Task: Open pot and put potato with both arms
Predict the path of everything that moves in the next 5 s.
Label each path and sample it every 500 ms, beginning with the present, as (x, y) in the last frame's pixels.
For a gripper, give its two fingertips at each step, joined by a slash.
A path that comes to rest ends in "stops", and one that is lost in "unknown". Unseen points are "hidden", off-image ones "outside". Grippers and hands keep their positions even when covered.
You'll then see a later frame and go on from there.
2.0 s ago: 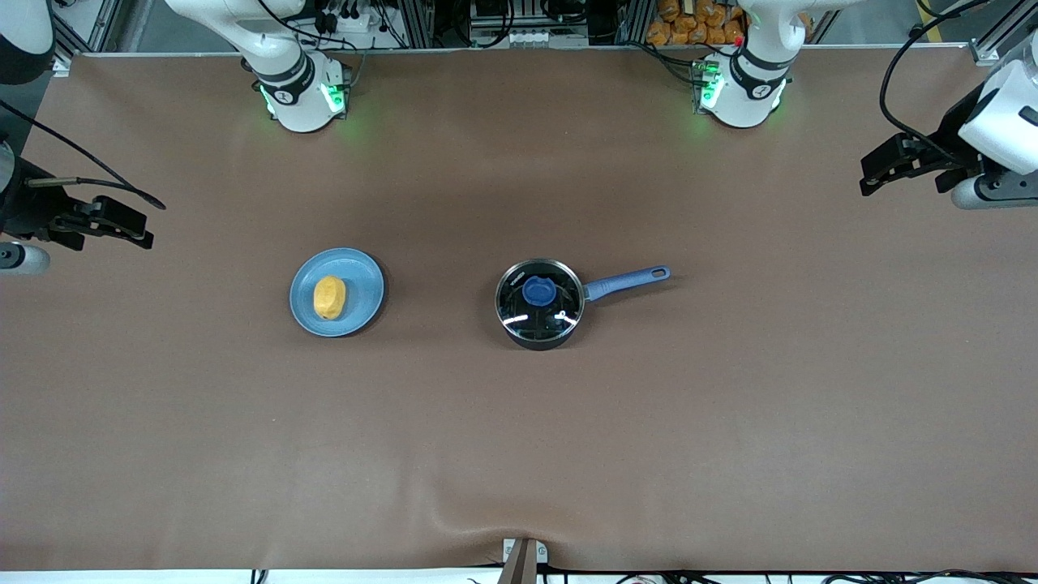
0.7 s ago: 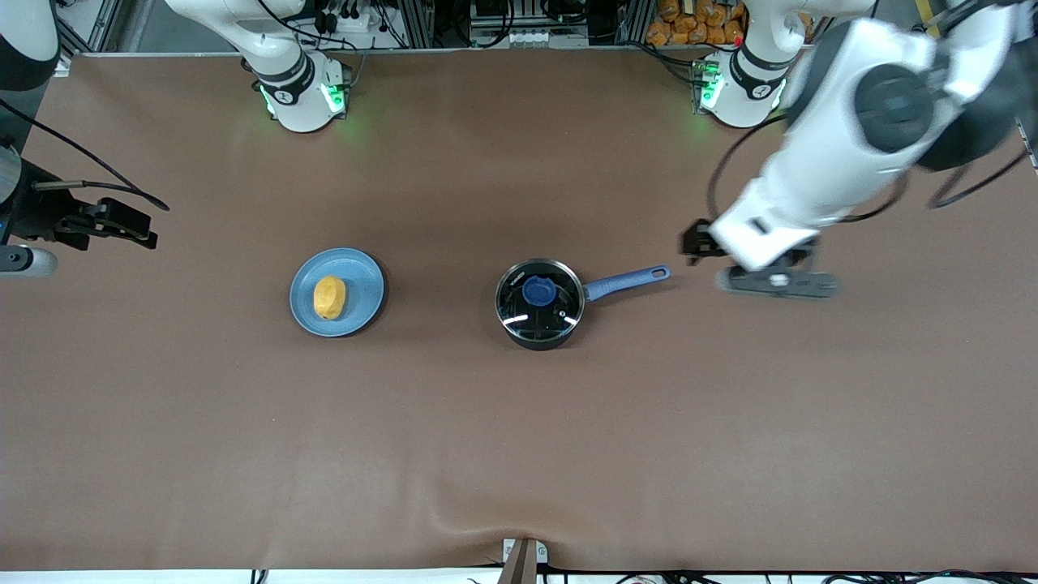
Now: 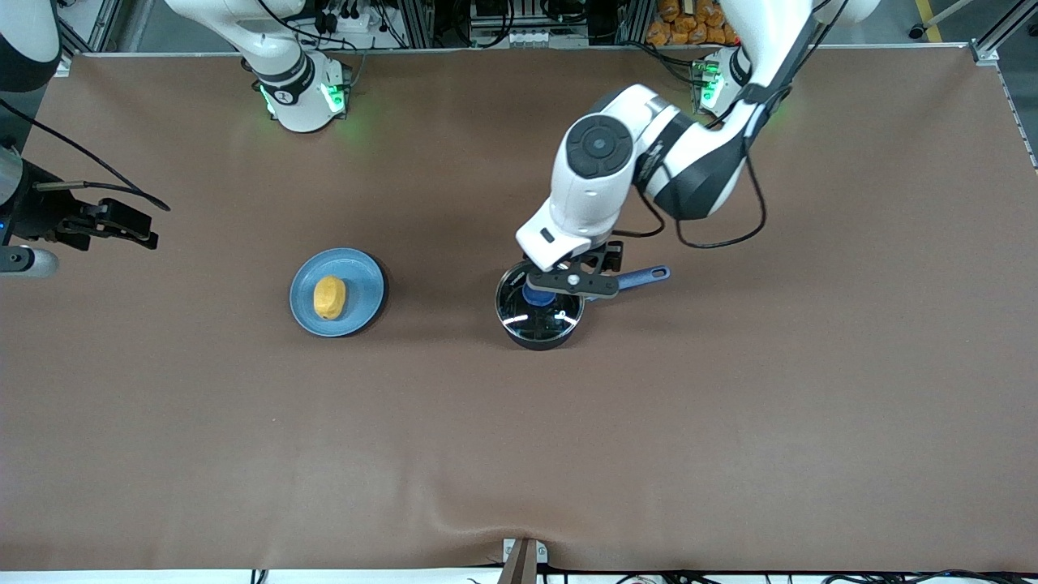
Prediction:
glass lid with blue knob: (540, 300) (540, 300) (540, 300) (540, 300) (540, 300) (540, 300) (558, 290) (687, 299) (790, 321) (810, 339) (793, 349)
robot's left gripper: (542, 265)/(593, 272) (525, 279)/(572, 286) (518, 283)/(564, 291) (514, 279)/(559, 287) (517, 281)/(560, 289) (523, 284)/(554, 289) (536, 269)/(570, 274) (666, 283)/(706, 280) (794, 311)/(830, 304) (800, 332)/(830, 326) (784, 341)/(812, 335)
robot's right gripper: (90, 244)/(153, 243) (90, 244)/(153, 243) (89, 243)/(152, 241) (89, 243)/(152, 241) (89, 243)/(152, 241) (90, 243)/(153, 241) (91, 243)/(153, 241) (90, 242)/(152, 241) (90, 241)/(152, 240) (132, 251)/(192, 249) (231, 285)/(281, 282)

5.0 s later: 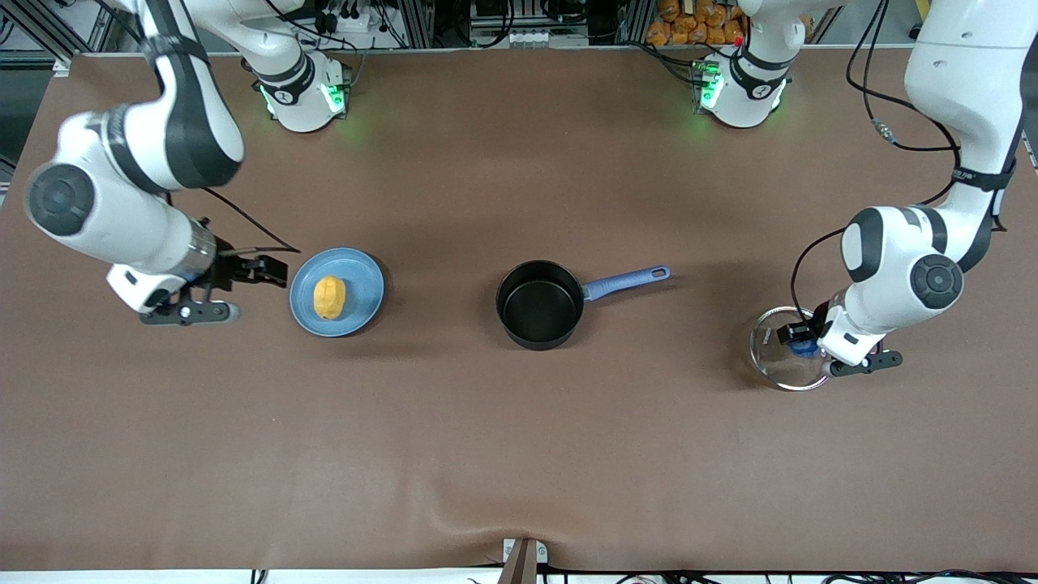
yellow potato: (329, 298) (329, 298) (329, 298) (329, 298) (330, 299) (332, 303) (364, 301) (430, 296) (497, 297) (527, 304) (528, 314)
robot's left gripper: (784, 341)/(812, 335) (786, 349)/(823, 342) (849, 336)/(901, 326) (892, 268)/(959, 258) (877, 218)/(950, 211) (878, 213)/(948, 206) (877, 206)/(947, 200) (879, 200)/(949, 194) stops
robot's right gripper: (231, 285)/(281, 282) (268, 291)/(312, 290) (294, 294)/(335, 295) (300, 295)/(340, 296) (317, 295)/(345, 296) (319, 295)/(342, 295) (351, 297)/(376, 300) (419, 281)/(445, 284) (484, 287)/(511, 289) (514, 293)/(540, 293) (513, 295)/(543, 295)

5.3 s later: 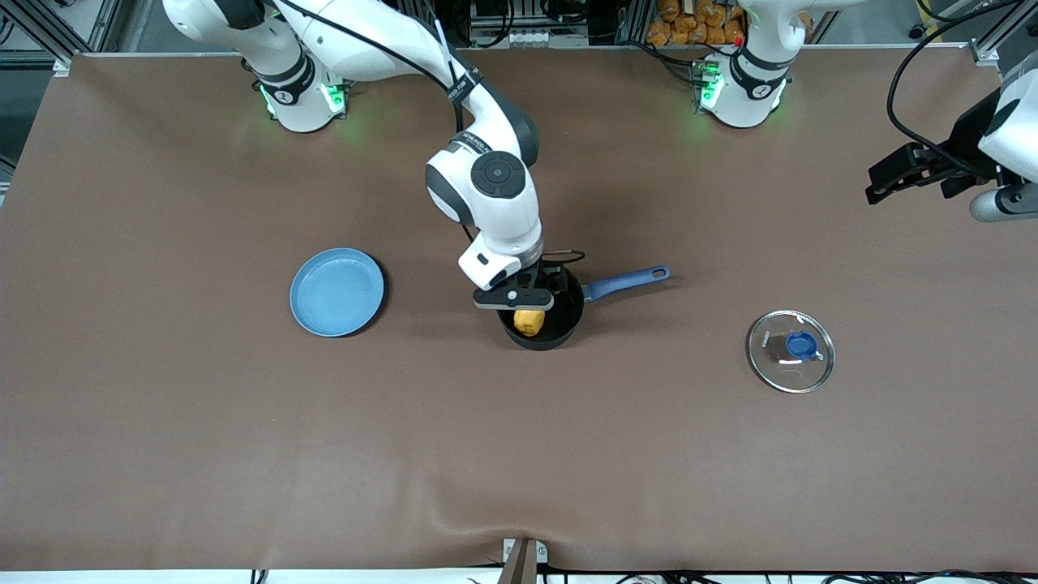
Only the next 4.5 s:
robot's left gripper: (871, 199)/(940, 192) (869, 200)/(938, 193) (868, 191)/(935, 182) (868, 191)/(935, 182) (867, 191)/(934, 182) (866, 191)/(934, 182) (866, 191)/(934, 182) (865, 191)/(933, 182) (856, 173)/(923, 164) (853, 153)/(920, 145)
robot's right gripper: (503, 297)/(548, 298) (427, 323)/(479, 320) (302, 321)/(361, 315) (182, 289)/(245, 288) (109, 236)/(171, 241) (79, 197)/(140, 204) (65, 194)/(128, 199) stops

